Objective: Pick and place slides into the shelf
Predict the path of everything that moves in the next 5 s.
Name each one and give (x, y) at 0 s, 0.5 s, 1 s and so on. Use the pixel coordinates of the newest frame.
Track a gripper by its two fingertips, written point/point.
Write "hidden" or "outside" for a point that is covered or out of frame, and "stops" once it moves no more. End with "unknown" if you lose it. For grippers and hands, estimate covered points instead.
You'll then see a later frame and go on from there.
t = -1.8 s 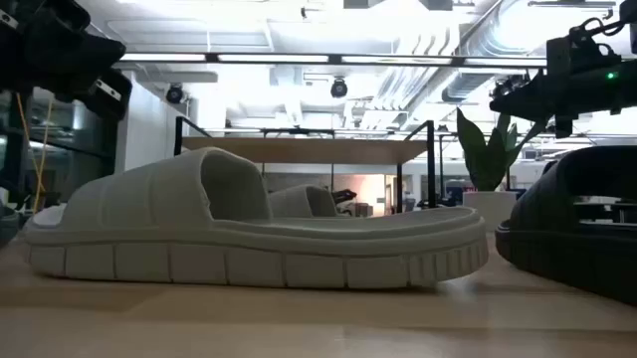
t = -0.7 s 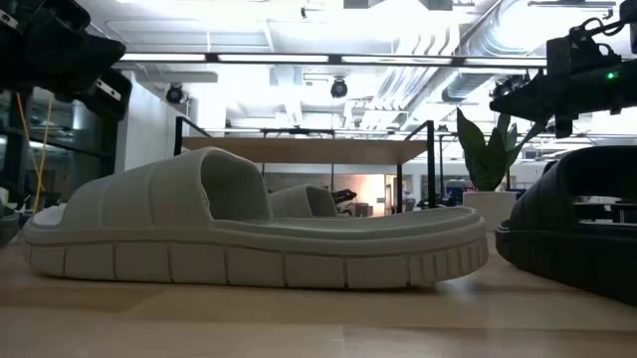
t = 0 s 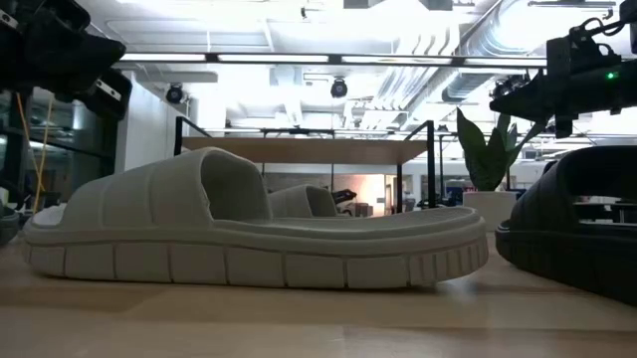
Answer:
robot's left gripper: (123, 38)/(123, 38) (123, 38)/(123, 38) (123, 38)/(123, 38) (123, 38)/(123, 38) (123, 38)/(123, 38) (123, 38)/(123, 38) (123, 38)/(123, 38) (123, 38)/(123, 38) (123, 38)/(123, 38) (130, 41)/(130, 41) (140, 45)/(140, 45)

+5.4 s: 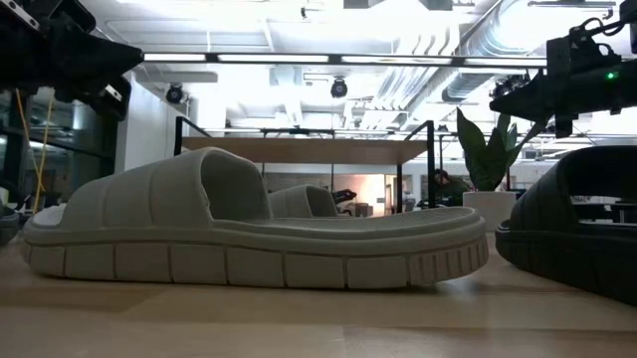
robot's left gripper: (143, 45)/(143, 45) (152, 34)/(152, 34) (153, 30)/(153, 30) outside outside outside outside outside outside outside outside
robot's right gripper: (489, 106)/(489, 106) (486, 95)/(486, 95) (488, 71)/(488, 71) (496, 44)/(496, 44) (484, 15)/(484, 15) outside outside outside outside outside outside

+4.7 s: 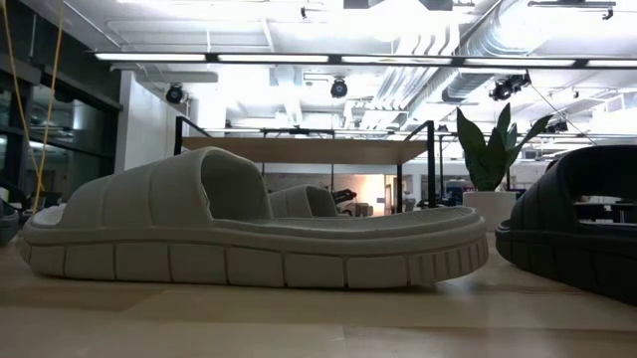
robot's right gripper: outside outside outside outside outside outside outside/(626, 126) outside/(609, 147) outside/(596, 185) (610, 219)/(575, 184) (612, 214)/(600, 203)

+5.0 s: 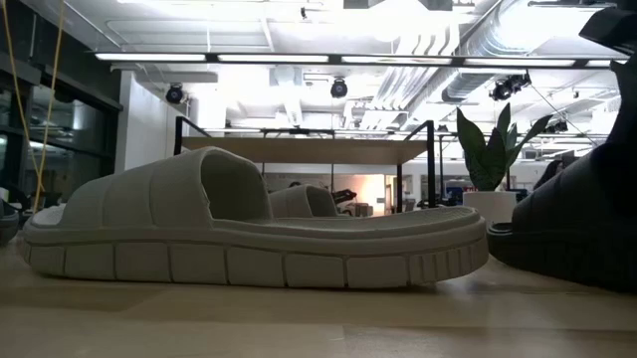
black slide sandal: (585, 221) (587, 220) (579, 186) (552, 78) (503, 35) (467, 44) (431, 53) (397, 65) (388, 80) (383, 89) (377, 113)
robot's right gripper: (612, 214)/(600, 203) (602, 204)/(602, 204) (568, 172)/(568, 172) (519, 79)/(519, 78) (456, 41)/(456, 41) (432, 43)/(432, 43) (405, 53)/(405, 53) (381, 74)/(381, 74) (377, 89)/(377, 89) (374, 96)/(374, 96) (368, 120)/(368, 120)

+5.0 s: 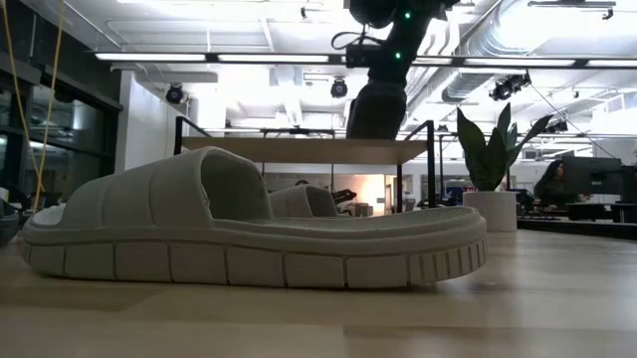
black slide sandal: (377, 113) (383, 118) (387, 120) (390, 121) (394, 123) (398, 124) stops
wooden shelf with black frame: (305, 173) (305, 173) (307, 173) (310, 173) (313, 173) (316, 173) stops
robot's right gripper: (368, 120)/(368, 120) (373, 126)/(373, 126) (381, 130)/(381, 130) (380, 130)/(380, 130) (387, 134)/(387, 134) (391, 138)/(391, 137) (393, 141)/(393, 137) (395, 142)/(395, 137) (392, 133)/(392, 128) (397, 133)/(397, 128) (398, 131)/(397, 125)

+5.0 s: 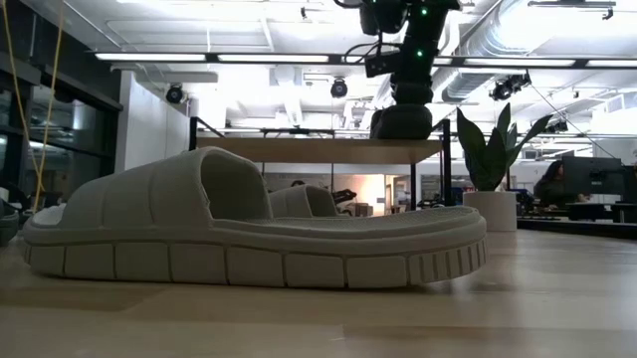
robot's right gripper: (398, 131)/(397, 125) (401, 117)/(401, 112) (403, 113)/(402, 109) (397, 103)/(396, 103) (391, 86)/(388, 87) (381, 67)/(379, 73) (362, 48)/(362, 57) (365, 35)/(365, 45) (362, 39)/(363, 47) (361, 38)/(362, 46) (354, 61)/(355, 66)

